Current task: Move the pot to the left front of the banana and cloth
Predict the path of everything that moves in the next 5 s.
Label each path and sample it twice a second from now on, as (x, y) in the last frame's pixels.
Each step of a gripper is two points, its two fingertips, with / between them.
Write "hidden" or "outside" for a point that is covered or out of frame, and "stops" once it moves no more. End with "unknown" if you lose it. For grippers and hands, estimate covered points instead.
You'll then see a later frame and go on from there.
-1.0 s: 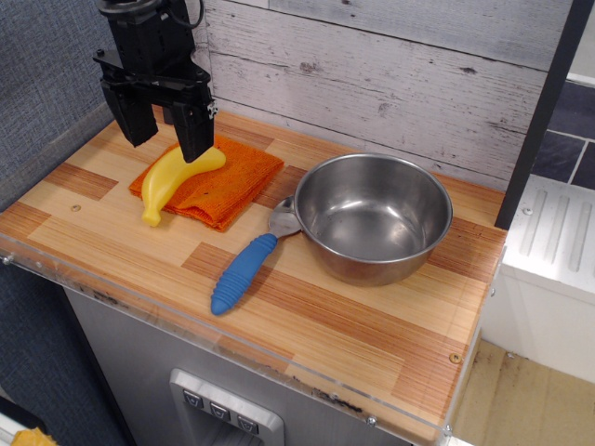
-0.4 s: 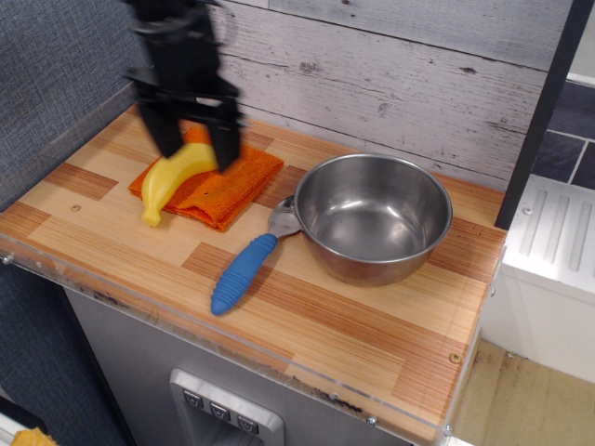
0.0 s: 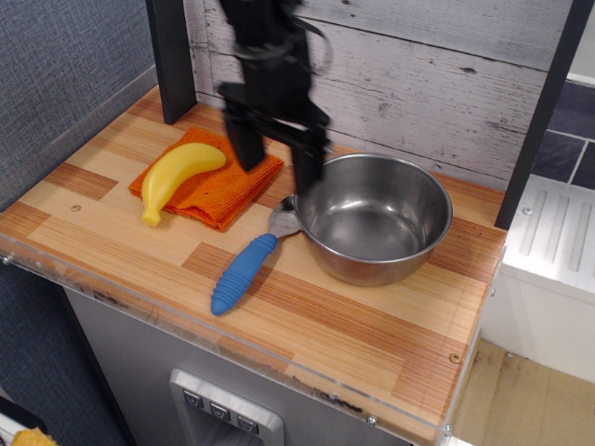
steel pot: (373, 218) (372, 219) (369, 221) (322, 192) (191, 127) (136, 131) (81, 134) (67, 175) (56, 181) (64, 190) (66, 191)
black robot gripper: (251, 166)/(307, 189) (282, 199)/(326, 220) (297, 213)/(306, 216) (251, 176)/(260, 180) (125, 125)/(136, 128) (79, 129)/(89, 133) (33, 134)/(43, 138) (15, 171)/(27, 174) (2, 174)/(14, 177) (0, 164)/(29, 173) (20, 87)/(73, 97)

